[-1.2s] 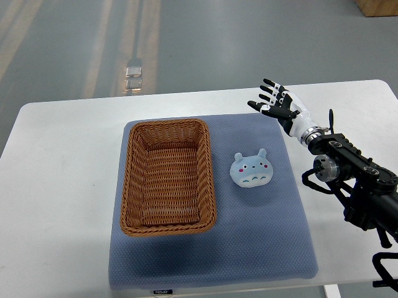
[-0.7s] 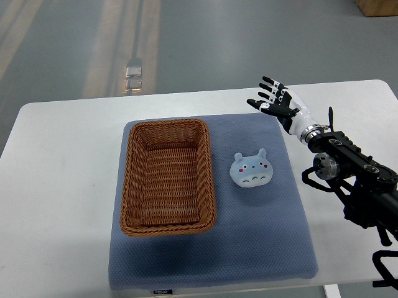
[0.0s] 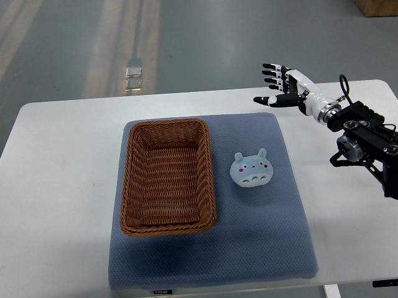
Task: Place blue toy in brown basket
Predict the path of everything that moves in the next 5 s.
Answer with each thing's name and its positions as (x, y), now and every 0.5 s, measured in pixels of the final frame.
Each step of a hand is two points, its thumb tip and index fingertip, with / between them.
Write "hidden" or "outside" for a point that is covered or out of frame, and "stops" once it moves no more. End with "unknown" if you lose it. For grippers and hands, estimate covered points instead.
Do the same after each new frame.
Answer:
blue plush toy: (251, 170) (251, 170) (251, 170) (251, 170) (250, 156) (249, 142) (235, 130) (178, 135) (161, 158) (155, 159) (155, 159)
white and black robot hand: (254, 99)/(263, 65) (247, 115)/(231, 73) (252, 152)/(223, 117) (264, 177)/(229, 146) (259, 163)/(232, 134) (255, 148)/(235, 121) (238, 136)/(223, 110) (186, 137)/(163, 111) (192, 129)/(165, 97) (232, 95)/(230, 59) (264, 93)/(279, 67)

